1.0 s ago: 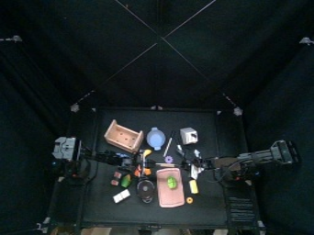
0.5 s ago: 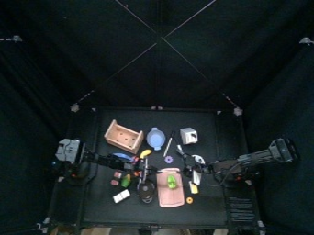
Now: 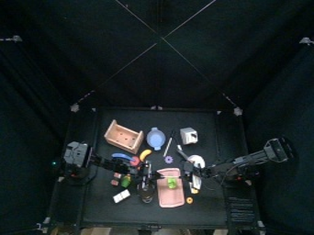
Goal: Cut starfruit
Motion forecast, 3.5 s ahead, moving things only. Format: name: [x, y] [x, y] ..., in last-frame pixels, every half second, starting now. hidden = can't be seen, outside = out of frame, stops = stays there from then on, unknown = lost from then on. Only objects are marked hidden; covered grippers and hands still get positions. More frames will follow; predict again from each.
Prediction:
green starfruit half: [172, 185] [172, 185] [172, 185] [172, 185] [172, 185] [172, 184] [172, 188] [173, 191]

